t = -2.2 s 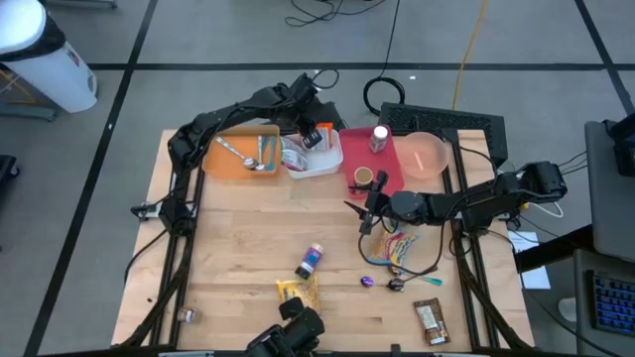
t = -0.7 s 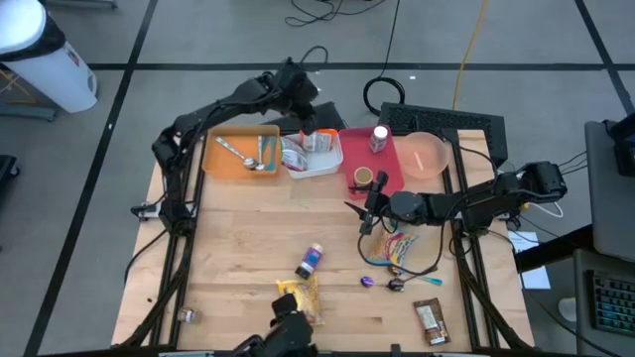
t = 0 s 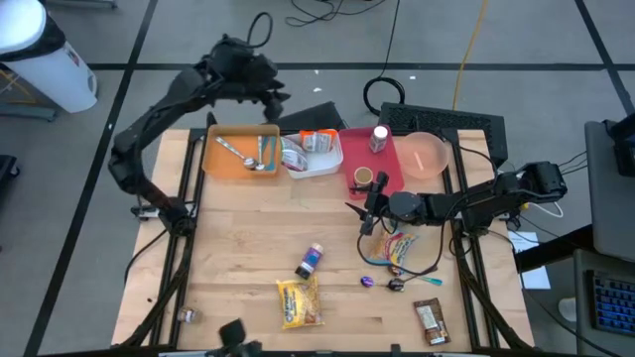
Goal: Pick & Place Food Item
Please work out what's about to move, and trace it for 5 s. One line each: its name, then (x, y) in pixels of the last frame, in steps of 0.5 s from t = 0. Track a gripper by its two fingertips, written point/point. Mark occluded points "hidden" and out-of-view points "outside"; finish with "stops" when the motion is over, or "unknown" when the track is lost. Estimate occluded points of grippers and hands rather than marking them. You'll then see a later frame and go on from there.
robot's left gripper: (284, 86)/(290, 96) (272, 120)/(276, 131) (294, 161)/(295, 171) (304, 174)/(303, 186) stops
robot's right gripper: (346, 202)/(350, 189) (345, 201)/(350, 189) (345, 201)/(350, 189) (345, 201)/(349, 188) (344, 199)/(348, 187) (343, 198)/(348, 185) (341, 208)/(345, 195) (342, 222)/(344, 210) (342, 226)/(344, 213) (342, 225)/(344, 212) (342, 209)/(345, 197)

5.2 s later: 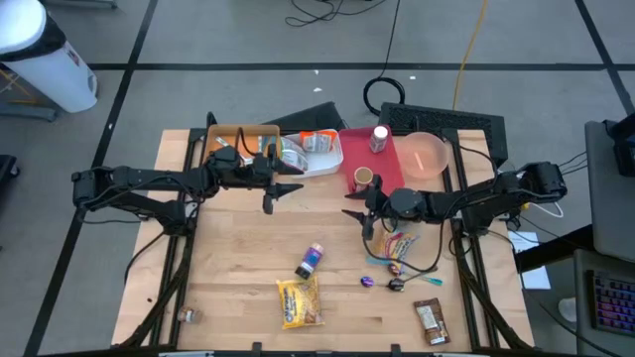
colorful candy bag: (392, 247) (392, 247) (392, 247) (392, 247) (392, 247) (392, 247) (392, 247) (393, 246) (393, 245) (367, 253) (330, 258)
robot's left gripper: (304, 173)/(304, 186) (306, 184)/(304, 197) (306, 205)/(303, 218) (304, 229)/(299, 243) (303, 234)/(299, 247) (306, 233)/(303, 247) (314, 227)/(313, 240) (314, 227)/(313, 241) (315, 227)/(313, 240) (315, 228)/(313, 242) (320, 252)/(317, 267)
robot's right gripper: (342, 209)/(345, 196) (343, 222)/(345, 209) (350, 263)/(346, 248) (364, 294)/(356, 279) (365, 302)/(361, 286) (377, 277)/(378, 263) (391, 265)/(394, 252) (397, 256)/(399, 249) (395, 253)/(396, 253) (369, 255)/(369, 255) (344, 244)/(344, 244)

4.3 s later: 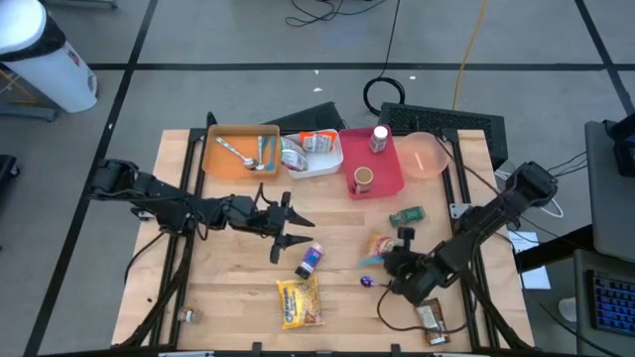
colorful candy bag: (381, 251) (345, 256) (327, 236) (330, 232) (331, 230) (337, 224) (336, 224) (334, 227) (333, 232) (327, 185) (326, 160)
robot's left gripper: (315, 226)/(313, 239) (316, 246)/(312, 260) (333, 250)/(333, 265) (338, 239)/(340, 252) (336, 236)/(338, 249) (331, 223)/(334, 235) (333, 229)/(333, 229) (334, 233)/(334, 233) (333, 231)/(333, 231) (322, 179)/(322, 179) (323, 143)/(323, 143)
robot's right gripper: (382, 253)/(382, 253) (352, 254)/(352, 254) (338, 232)/(338, 232) (338, 225)/(338, 225) (337, 223)/(337, 223) (337, 226)/(337, 226) (337, 227)/(337, 227) (337, 233)/(337, 229) (341, 232)/(339, 216) (355, 223)/(354, 207) (364, 217)/(364, 202)

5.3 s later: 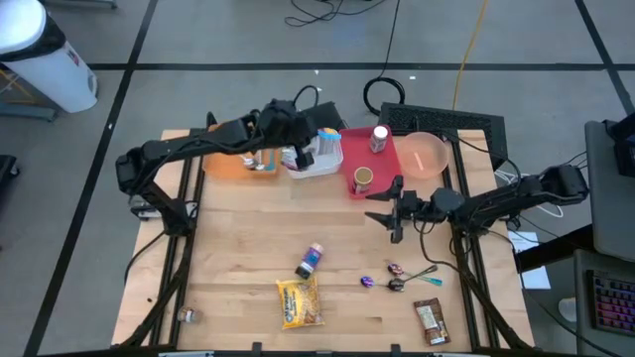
robot's left gripper: (318, 132)/(318, 132) (322, 130)/(322, 130) (323, 133)/(323, 133) (321, 132)/(322, 133) (320, 132)/(322, 136) (312, 104)/(318, 116) (279, 111)/(284, 125) (272, 149)/(275, 162) (279, 167)/(279, 180) (300, 199)/(298, 211) (310, 240)/(305, 253)
robot's right gripper: (364, 211)/(365, 197) (364, 203)/(365, 189) (363, 203)/(365, 190) (363, 203)/(365, 190) (363, 203)/(365, 190) (363, 201)/(365, 188) (363, 202)/(365, 188) (363, 201)/(365, 188) (364, 201)/(366, 188) (363, 216)/(363, 204) (367, 256)/(363, 244)

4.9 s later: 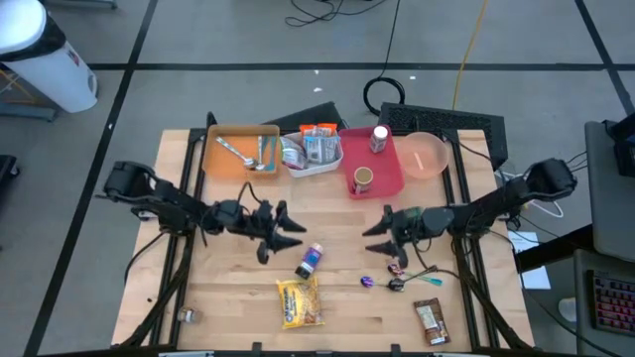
iridescent spoon with teal handle: (414, 276) (414, 276) (414, 276) (414, 276) (414, 276) (413, 276) (411, 278) (409, 280) (398, 268) (387, 266) (376, 254)
robot's left gripper: (307, 232)/(303, 243) (323, 266)/(318, 279) (325, 271)/(321, 285) (325, 271)/(321, 285) (325, 271)/(321, 285) (325, 271)/(320, 285) (325, 270)/(321, 284) (325, 269)/(321, 283) (326, 267)/(322, 281) (326, 263)/(323, 277) (331, 254)/(330, 268)
robot's right gripper: (365, 247)/(362, 235) (375, 277)/(373, 264) (384, 265)/(385, 252) (389, 270)/(390, 258) (390, 271)/(390, 259) (392, 267)/(392, 260) (393, 267)/(393, 265) (392, 263)/(392, 263) (382, 255)/(382, 255) (375, 252)/(375, 252) (370, 233)/(370, 233)

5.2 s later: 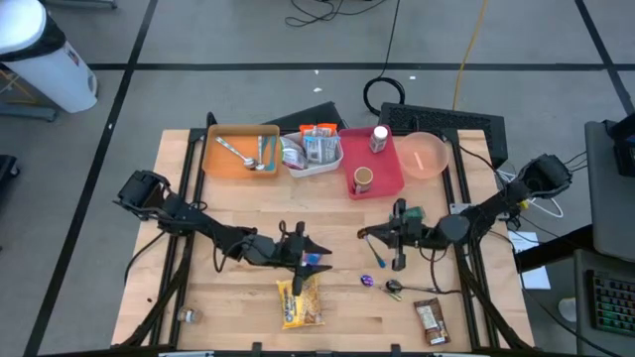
iridescent spoon with teal handle: (372, 249) (365, 248) (352, 241) (334, 229) (314, 215) (292, 204) (270, 194) (248, 184) (259, 174) (260, 162) (258, 155)
robot's left gripper: (333, 253)/(333, 267) (335, 244)/(335, 258) (339, 231)/(341, 245) (338, 220)/(340, 229) (332, 205)/(332, 206) (282, 185)/(282, 186) (257, 171)/(257, 171) (250, 171)/(250, 171) (266, 167)/(266, 168) (270, 161)/(270, 163) (268, 156)/(271, 165)
robot's right gripper: (366, 230)/(366, 230) (360, 233)/(360, 233) (341, 231)/(341, 231) (338, 222)/(338, 222) (338, 217)/(339, 213) (344, 219)/(347, 202) (343, 221)/(346, 205) (343, 222)/(346, 207) (344, 216)/(348, 201) (345, 213)/(351, 199) (349, 215)/(354, 201)

